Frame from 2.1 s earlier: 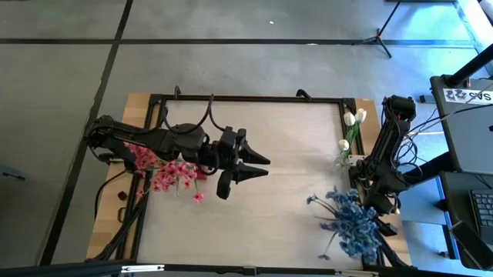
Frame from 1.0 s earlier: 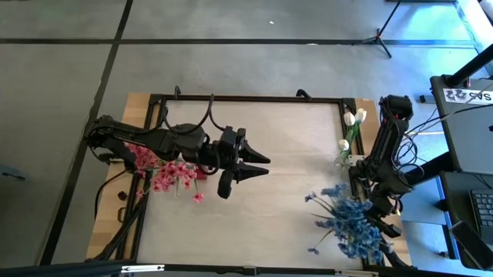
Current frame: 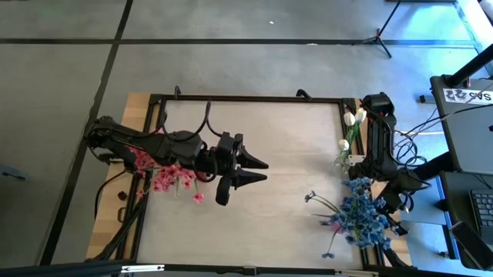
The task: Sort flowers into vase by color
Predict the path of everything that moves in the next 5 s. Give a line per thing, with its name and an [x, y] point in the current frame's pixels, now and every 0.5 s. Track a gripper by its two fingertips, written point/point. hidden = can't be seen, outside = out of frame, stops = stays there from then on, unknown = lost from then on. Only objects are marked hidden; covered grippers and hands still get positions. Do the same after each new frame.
robot's left gripper: [267, 168]/[266, 177] [267, 169]/[265, 178] [267, 169]/[265, 178] [267, 167]/[266, 177] [267, 168]/[266, 177] [267, 168]/[265, 178] [266, 171]/[264, 181] [266, 171]/[264, 181] [266, 169]/[264, 179] [257, 158]/[254, 168] [255, 155]/[253, 166]
robot's right gripper: [370, 236]/[362, 230] [372, 240]/[362, 232] [366, 237]/[356, 228] [365, 237]/[356, 228] [368, 233]/[358, 224] [378, 228]/[368, 220] [382, 209]/[371, 201] [378, 186]/[375, 183] [367, 161]/[367, 160] [362, 166]/[362, 166] [356, 170]/[356, 170]

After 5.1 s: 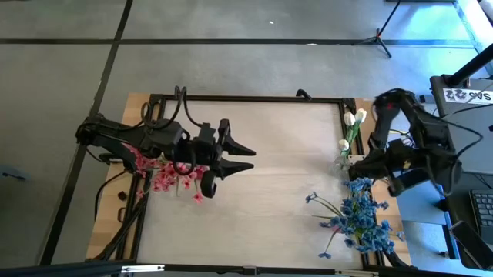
robot's left gripper: [255, 154]/[253, 165] [255, 151]/[254, 162] [253, 159]/[250, 170] [241, 158]/[237, 170] [228, 155]/[224, 167] [229, 155]/[225, 167] [208, 155]/[203, 167] [183, 156]/[176, 166] [173, 152]/[167, 161] [151, 152]/[142, 160] [141, 101]/[138, 109]
robot's right gripper: [352, 168]/[352, 168] [319, 159]/[319, 159] [348, 123]/[348, 123] [404, 123]/[404, 123] [397, 144]/[397, 144] [407, 184]/[407, 184] [369, 202]/[369, 202] [370, 208]/[370, 208] stops

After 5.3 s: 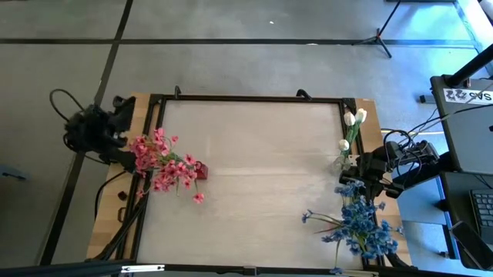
pink flower bouquet: [166, 164] [178, 166] [175, 161] [172, 158] stops
robot's left gripper: [135, 98]/[134, 105] [158, 110]/[159, 114] [153, 102]/[157, 104] [166, 111]/[171, 113] [168, 115]/[174, 116] stops

